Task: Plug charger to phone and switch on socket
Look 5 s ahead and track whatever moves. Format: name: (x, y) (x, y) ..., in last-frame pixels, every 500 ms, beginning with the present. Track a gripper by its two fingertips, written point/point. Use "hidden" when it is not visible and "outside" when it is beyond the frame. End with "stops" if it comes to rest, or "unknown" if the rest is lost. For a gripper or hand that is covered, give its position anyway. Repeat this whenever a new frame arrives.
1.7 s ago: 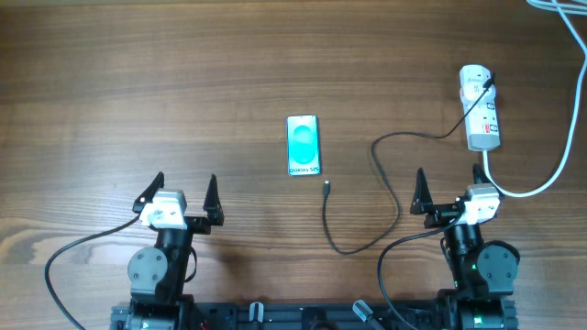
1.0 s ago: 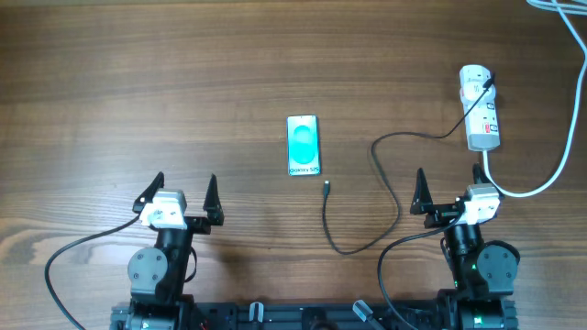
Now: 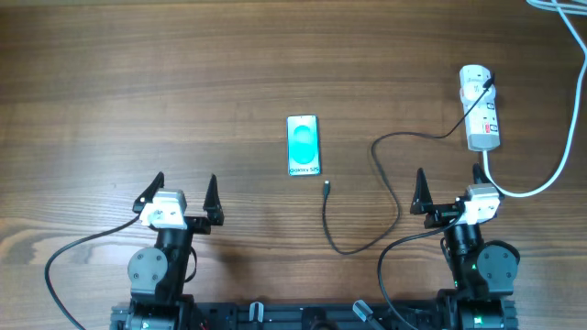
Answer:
robot's left gripper: (163, 174)/(212, 177) (163, 174)/(212, 177) (163, 174)/(212, 177) (165, 174)/(214, 177) (198, 164)/(230, 186) (190, 143)/(227, 158) (243, 120)/(279, 113) (267, 130)/(317, 126) (285, 121)/(331, 117) (289, 139)/(331, 137) (286, 140)/(327, 139)

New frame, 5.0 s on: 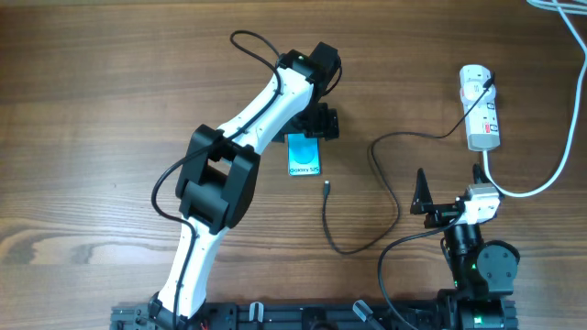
blue-screen smartphone: (303, 145) (303, 145) (303, 145) (303, 145) (303, 145) (303, 145) (303, 146) (314, 149) (329, 125) (323, 91) (308, 77)
robot's left gripper: (286, 140)/(327, 139) (287, 141)/(327, 142) (284, 147)/(325, 146) (284, 147)/(324, 147) (288, 148)/(324, 147) (285, 147)/(325, 147) (290, 148)/(318, 148) (289, 152)/(317, 153) (332, 136)/(353, 116) (314, 96)/(320, 65) (312, 93)/(316, 61)

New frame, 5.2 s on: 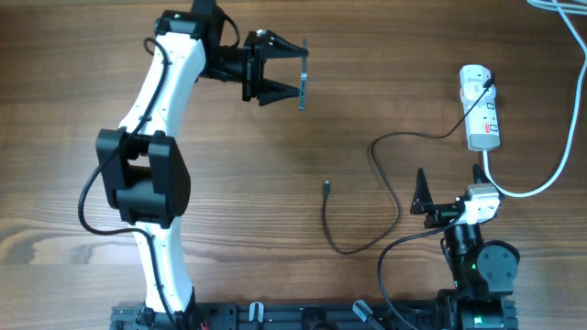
robot's right gripper: (421, 170)/(472, 166) (421, 170)/(472, 166) (421, 170)/(472, 166) (421, 170)/(472, 166) (421, 170)/(472, 166) (421, 170)/(472, 166) (421, 170)/(472, 166) (421, 170)/(472, 166) (421, 170)/(472, 166) (421, 170)/(472, 166) (410, 172)/(437, 171)

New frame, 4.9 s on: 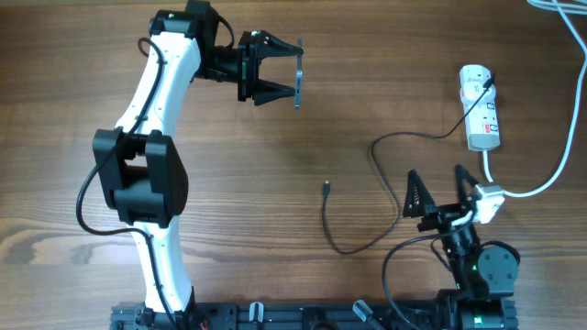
robot's left gripper: (298, 88)/(300, 55) (298, 87)/(300, 55) (298, 87)/(300, 55) (298, 87)/(300, 54) (297, 90)/(301, 57) (298, 88)/(300, 54) (298, 88)/(300, 54) (298, 89)/(301, 53) (298, 89)/(300, 48) (299, 79)/(300, 58) (299, 72)/(299, 65)
robot's right gripper: (411, 172)/(452, 167) (416, 188)/(432, 163) (380, 131)/(406, 109) (303, 127)/(355, 116) (272, 88)/(325, 85) (282, 80)/(311, 80) (295, 77)/(305, 77) (300, 76)/(301, 76) (306, 66)/(307, 68) (307, 71)/(308, 72) (306, 71)/(306, 73)

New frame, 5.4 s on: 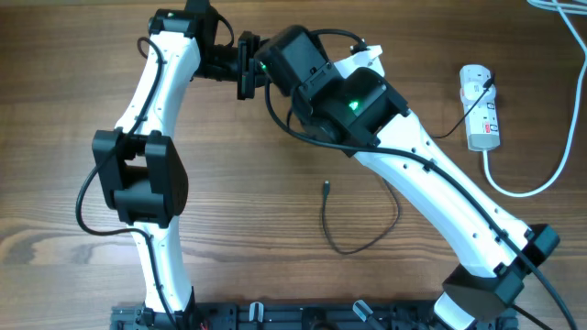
blue-screen smartphone: hidden (299, 78) (289, 85) (265, 96) (250, 100) stops
robot's left gripper: (299, 71)/(299, 70) (296, 78)/(296, 78) (287, 89)/(287, 89) (264, 100)/(264, 99) (248, 104)/(248, 104) (249, 101)/(249, 101) stops
robot's right gripper: (300, 52)/(326, 101) (421, 82)/(474, 107) (408, 120)/(456, 136) (344, 165)/(372, 171) (324, 188)/(344, 191) (324, 191)/(342, 194) (324, 199)/(345, 201) (318, 199)/(335, 200) (324, 199)/(331, 199) stops

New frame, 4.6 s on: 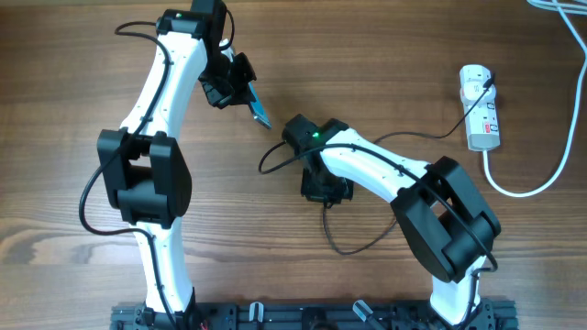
blue-screen smartphone: (254, 100) (254, 100) (254, 101) (258, 99) (280, 92) (302, 84) (316, 80) (319, 80) stops
black charger cable: (389, 181) (389, 181) (389, 181) (388, 179) (384, 172) (380, 164) (377, 159) stops
robot's left gripper: (253, 101)/(253, 101) (252, 102)/(253, 102) (252, 103)/(253, 102) (252, 103)/(253, 102) (300, 81)/(300, 81) (320, 83)/(320, 83) (318, 86)/(318, 86) (319, 85)/(319, 85) (319, 86)/(319, 86) (319, 86)/(319, 86) (323, 90)/(323, 90)
robot's right gripper: (326, 200)/(331, 200) (326, 200)/(331, 200) (324, 199)/(328, 199) (325, 199)/(326, 199) (306, 190)/(306, 190) (311, 163)/(312, 163) (307, 151)/(308, 151) (314, 144)/(314, 144) stops

